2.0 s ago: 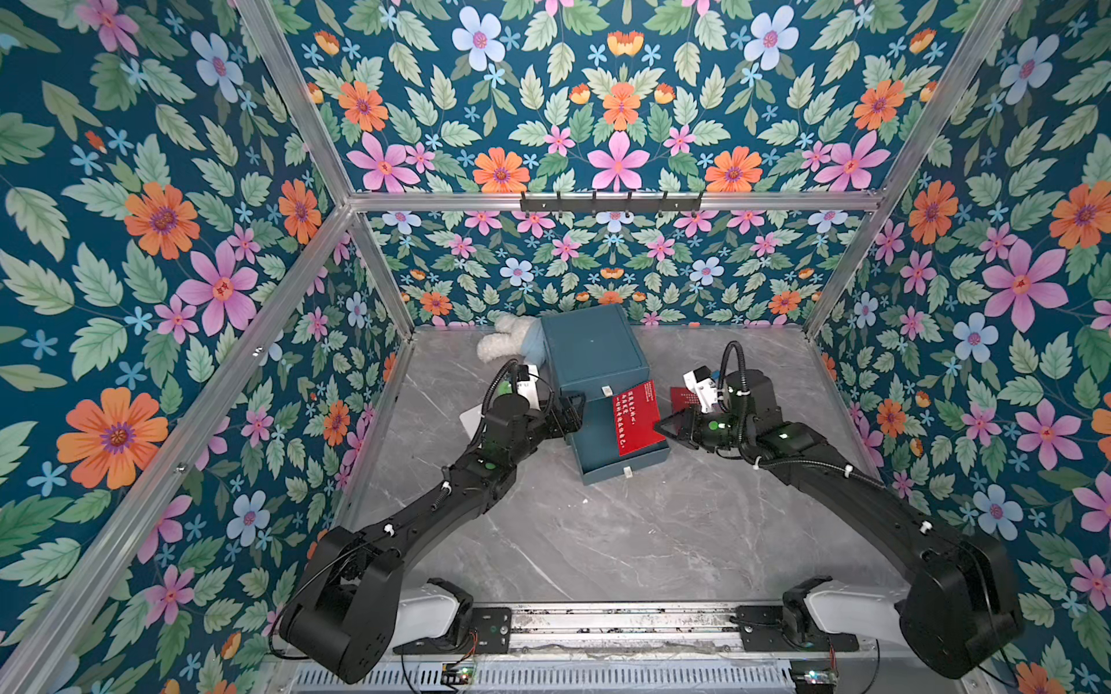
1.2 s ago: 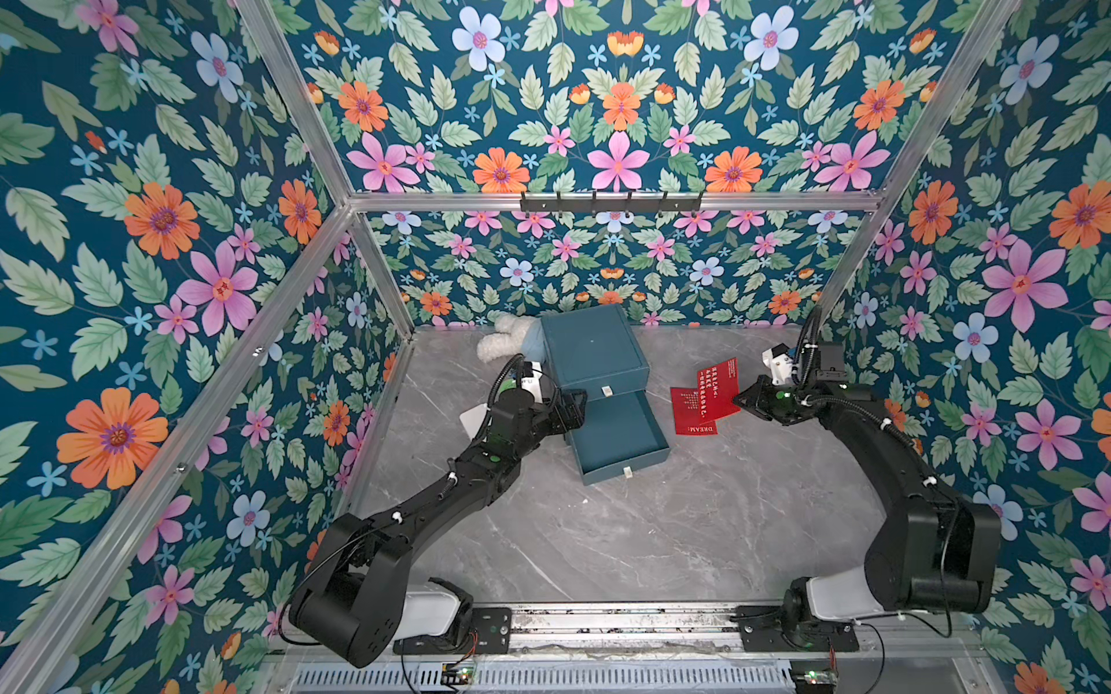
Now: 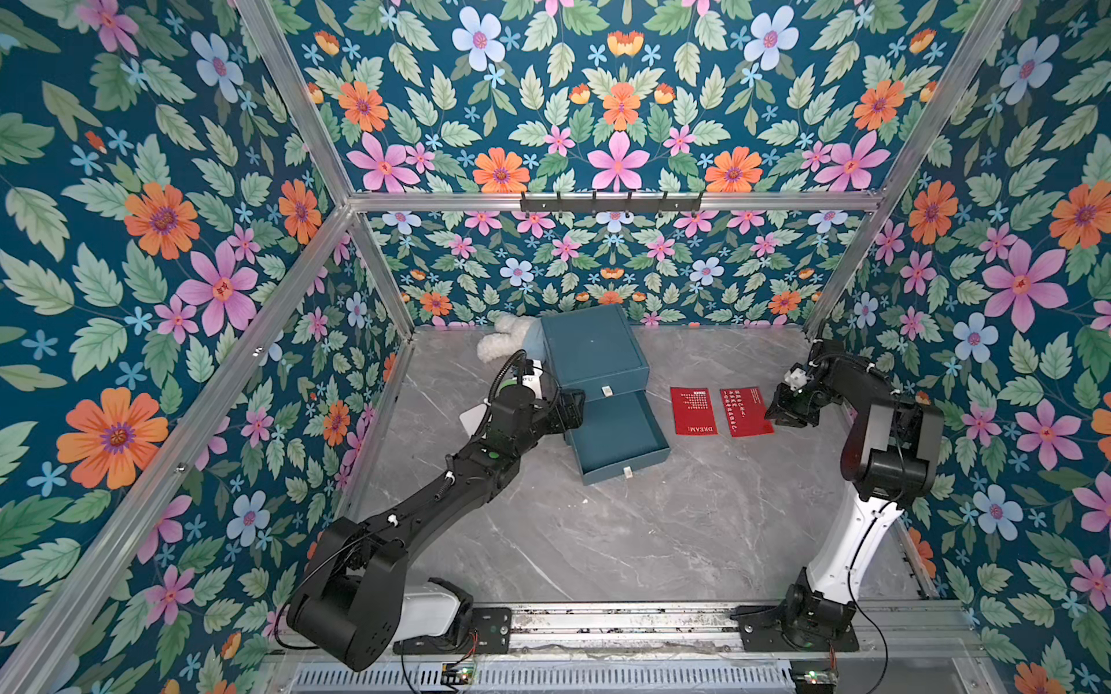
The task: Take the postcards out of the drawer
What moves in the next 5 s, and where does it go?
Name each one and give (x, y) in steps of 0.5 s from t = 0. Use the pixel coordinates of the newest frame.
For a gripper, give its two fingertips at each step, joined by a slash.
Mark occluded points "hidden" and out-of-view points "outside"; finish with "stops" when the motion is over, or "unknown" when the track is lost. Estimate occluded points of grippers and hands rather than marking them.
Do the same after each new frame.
teal drawer with white pull tab: (616, 434) (616, 434) (616, 434) (616, 434) (615, 434) (611, 427) (602, 405) (596, 390) (594, 380) stops
robot's left gripper: (547, 400)/(584, 395) (546, 399)/(582, 394) (542, 400)/(579, 396) (539, 403)/(575, 397) (530, 409)/(566, 402) (522, 414)/(558, 406) (522, 415)/(559, 406) (518, 415)/(554, 407) (517, 405)/(553, 396) (516, 373)/(552, 364) (531, 361)/(565, 354)
robot's right gripper: (766, 416)/(776, 422) (764, 405)/(779, 411) (716, 428)/(735, 432) (659, 483)/(677, 483) (625, 475)/(640, 476) (618, 467)/(620, 467) (607, 442)/(609, 442) (599, 422)/(602, 422) (595, 411)/(602, 412) (597, 408)/(607, 409) (611, 442)/(622, 443)

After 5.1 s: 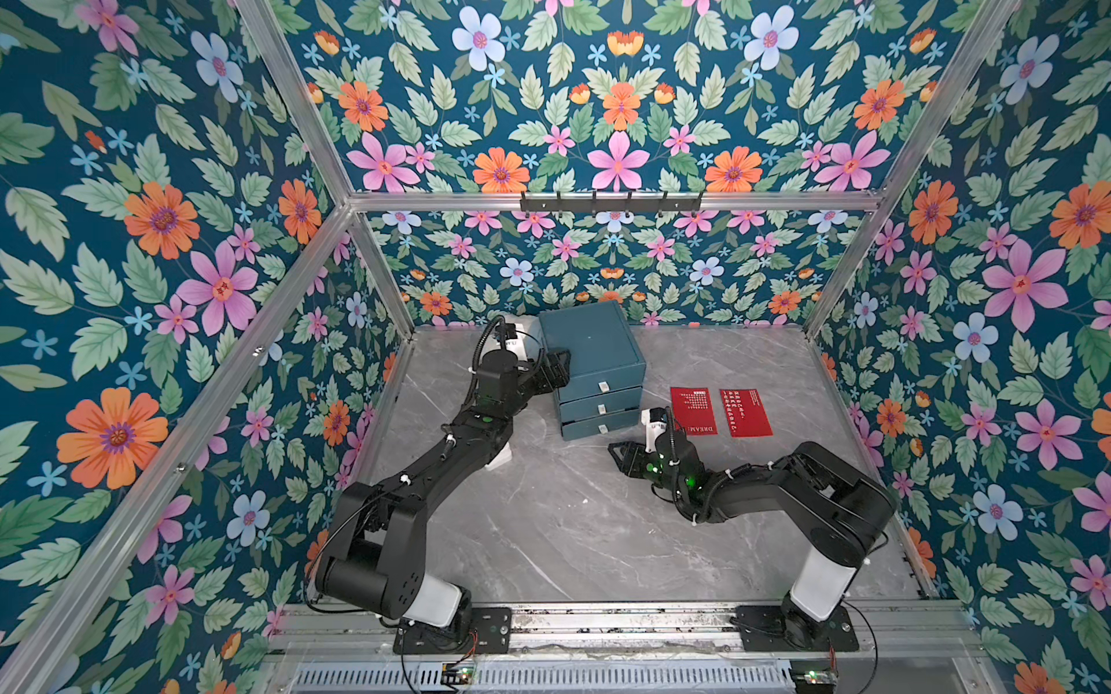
cream postcard with red emblem: hidden hidden hidden (613, 418) (620, 431) (626, 442) stops
cream postcard with dark characters: hidden hidden hidden (601, 437) (606, 449) (611, 459) stops
teal drawer with white pull tab: (592, 392) (592, 392) (592, 392) (602, 413) (612, 436) (618, 449) stops
robot's left gripper: (534, 361)/(568, 353) (538, 363)/(572, 356) (538, 364)/(572, 357) (537, 366)/(571, 359) (536, 365)/(570, 358) (534, 365)/(569, 359) (529, 369)/(565, 363) (535, 388)/(569, 381) (555, 425)/(586, 416) (549, 447)/(580, 437) (552, 454)/(581, 446)
robot's right gripper: (610, 447)/(621, 449) (597, 431)/(608, 433) (600, 429)/(602, 430) (611, 443)/(611, 443) (624, 475)/(625, 475) (631, 492)/(632, 492) (631, 484)/(643, 487) (657, 453)/(688, 465) (657, 437)/(687, 447) (619, 448)/(645, 453) (603, 448)/(625, 453)

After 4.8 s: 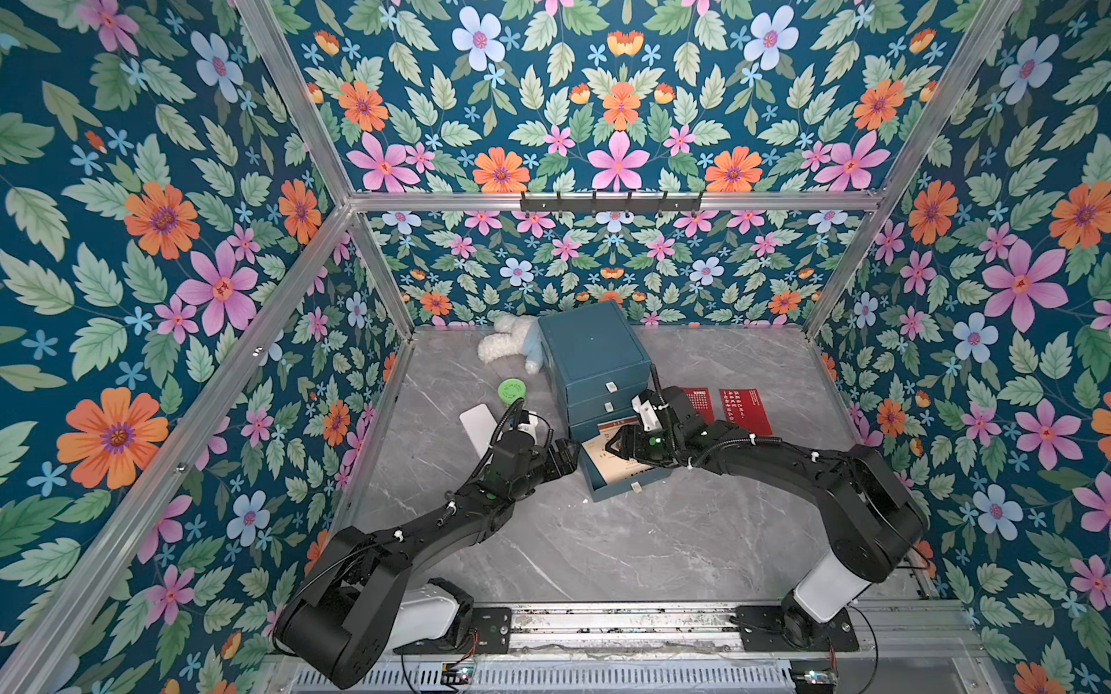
cream postcard with red emblem: (628, 446) (628, 446) (627, 446) (622, 447) (618, 448) (613, 448) (608, 448) (604, 447) (604, 443) (609, 441) (624, 440)
robot's right gripper: (607, 448)/(627, 453) (614, 450)/(639, 452) (611, 450)/(636, 450) (604, 449)/(628, 449) (620, 446)/(647, 445) (614, 448)/(643, 447) (614, 438)/(631, 445) (609, 433)/(619, 441) (607, 436)/(611, 439) (616, 432)/(617, 432) (632, 435)/(632, 435)

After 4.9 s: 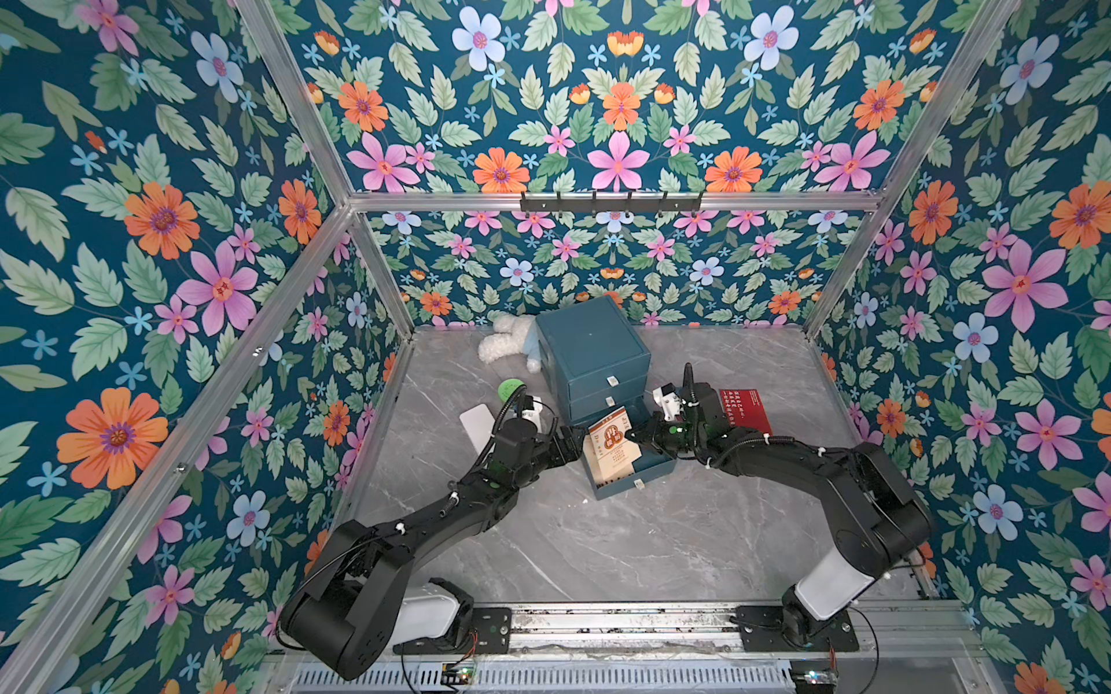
cream postcard with red emblem: (613, 439) (653, 442) (706, 455) (698, 481) stops
robot's right gripper: (626, 435)/(626, 435) (666, 436)/(666, 436) (716, 451)/(716, 451) (710, 478)/(711, 478) (719, 475)/(732, 482) (711, 451)/(727, 459) (649, 432)/(665, 436) (614, 438)/(630, 441) (614, 449)/(630, 451) (604, 447)/(617, 451) (599, 441)/(607, 446)

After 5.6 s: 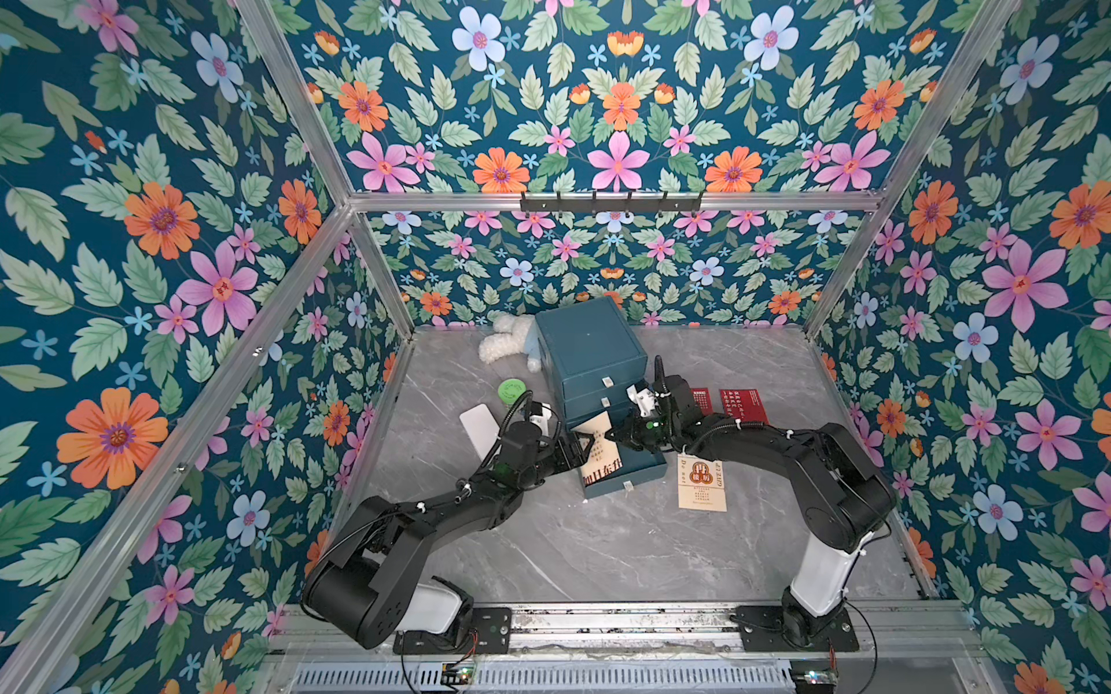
cream postcard with dark characters: (595, 448) (641, 444) (711, 456) (742, 469) (747, 473) stops
robot's left gripper: (565, 448)/(593, 439) (561, 439)/(590, 430) (564, 436)/(593, 427) (565, 437)/(594, 428) (564, 439)/(594, 431) (564, 438)/(593, 430) (555, 436)/(586, 428) (547, 437)/(580, 426) (539, 441)/(572, 429) stops
robot's right gripper: (606, 435)/(607, 435) (643, 426)/(644, 426) (727, 450)/(727, 451) (756, 458)/(756, 458) (770, 465)/(775, 468) (777, 459)/(792, 462) (712, 464)/(731, 470) (650, 499)/(666, 503) (624, 485)/(637, 490) (622, 484)/(623, 485) (620, 464)/(621, 464)

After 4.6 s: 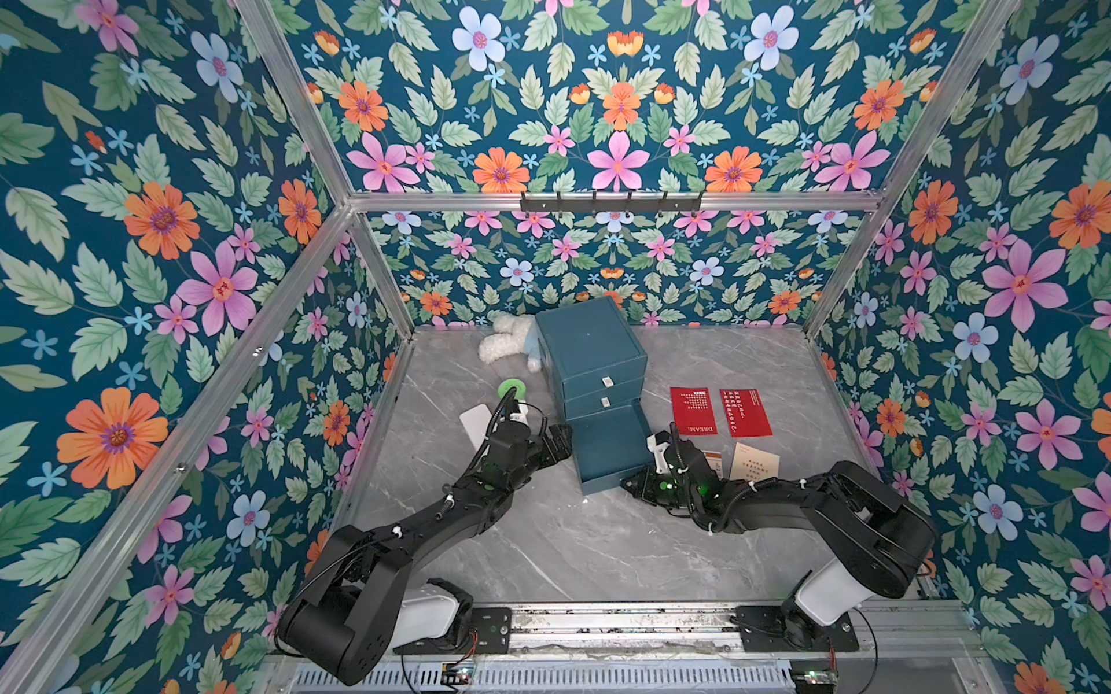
teal drawer with white pull tab: (613, 446) (606, 426) (600, 408) (596, 396) (595, 390) (594, 389) (594, 389) (593, 386) stops
robot's left gripper: (537, 441)/(570, 429) (536, 442)/(570, 430) (534, 442)/(568, 430) (535, 442)/(569, 431) (534, 442)/(568, 431) (530, 440)/(564, 428) (529, 434)/(564, 421) (529, 434)/(563, 421) (527, 436)/(562, 423) (513, 430)/(549, 417) (456, 422)/(498, 406)
robot's right gripper: (622, 483)/(622, 484) (620, 459)/(620, 460) (612, 440)/(613, 441) (609, 427)/(610, 427) (607, 418)/(608, 419) (620, 414)/(630, 419) (641, 426)/(654, 430) (618, 413)/(628, 418) (611, 403)/(620, 408) (627, 409)/(637, 414) (701, 400)/(728, 409)

